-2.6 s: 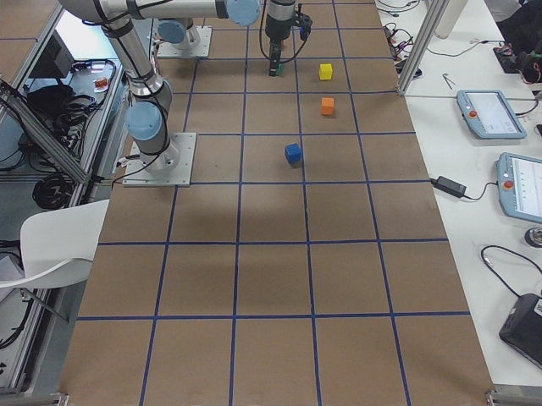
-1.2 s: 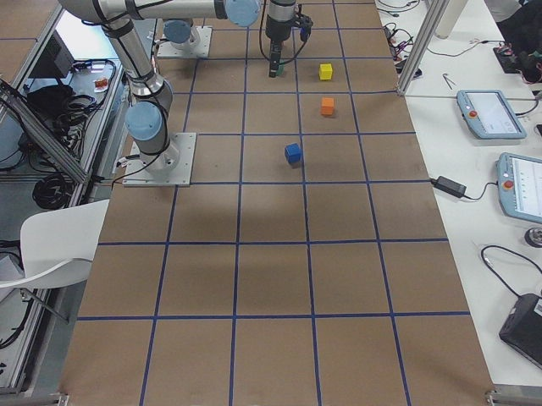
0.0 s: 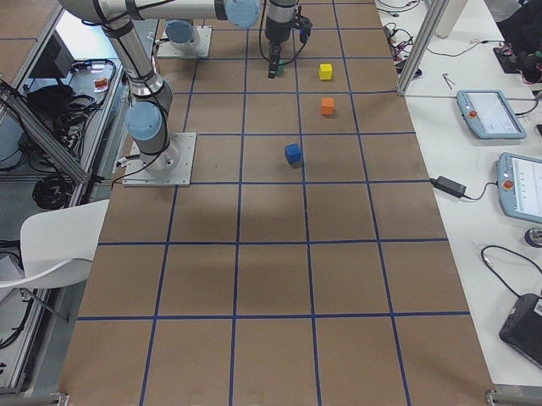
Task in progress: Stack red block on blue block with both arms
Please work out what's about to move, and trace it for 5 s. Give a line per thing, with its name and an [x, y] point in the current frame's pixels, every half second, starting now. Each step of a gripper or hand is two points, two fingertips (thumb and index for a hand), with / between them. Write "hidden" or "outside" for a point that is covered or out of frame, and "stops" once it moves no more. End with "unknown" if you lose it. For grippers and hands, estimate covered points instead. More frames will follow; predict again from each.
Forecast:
red block: hidden hidden [293, 38] [295, 50] [298, 73] [299, 87] stops
left gripper: [271, 78]/[274, 72] [271, 78]/[274, 72] [271, 79]/[274, 73] [271, 79]/[274, 73] [272, 79]/[274, 73] [272, 80]/[275, 73] [272, 80]/[276, 74] [279, 80]/[282, 74] [288, 80]/[289, 73] [296, 79]/[297, 73] [297, 86]/[298, 79]
right gripper: [285, 38]/[285, 33] [289, 39]/[289, 34] [292, 39]/[292, 35] [294, 52]/[295, 48] [297, 75]/[298, 70] [298, 89]/[299, 85] [301, 82]/[301, 76] outside outside outside outside

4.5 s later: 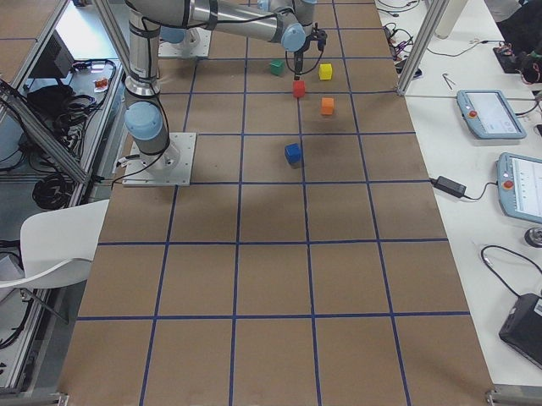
red block: [299, 89] [299, 89] [299, 89] [300, 87] [300, 92] [299, 98] [298, 105] [297, 126] [295, 141] stops
left gripper: [296, 79]/[297, 73] [297, 86]/[298, 79] [298, 91]/[298, 85] [299, 89]/[299, 85] [299, 94]/[299, 89] [298, 101]/[299, 95] [298, 107]/[298, 101] [297, 129]/[296, 123] [296, 144]/[294, 138] [296, 149]/[294, 141] [294, 142]/[293, 135]
human hand: outside outside outside outside outside outside outside outside outside [503, 24]/[496, 22] [492, 29]/[485, 28]

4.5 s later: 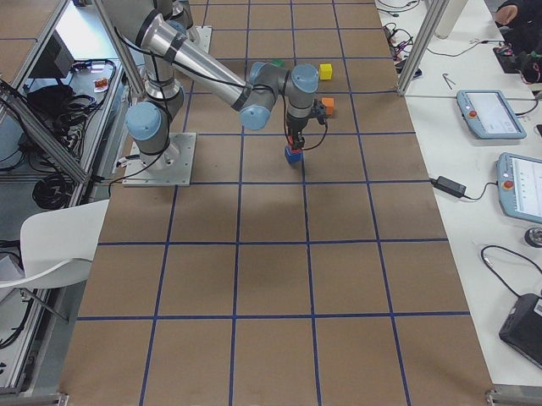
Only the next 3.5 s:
left gripper: [296, 149]/[294, 141] [294, 142]/[293, 135] [291, 136]/[293, 128] [287, 125]/[290, 118] [281, 104]/[284, 98] [275, 83]/[277, 77] [272, 77]/[275, 71] [271, 75]/[274, 69]
human hand: [503, 24]/[496, 22] [492, 29]/[485, 28] [480, 34]/[474, 33] [470, 36]/[465, 35] [466, 29]/[461, 29] [462, 22]/[456, 22] stops

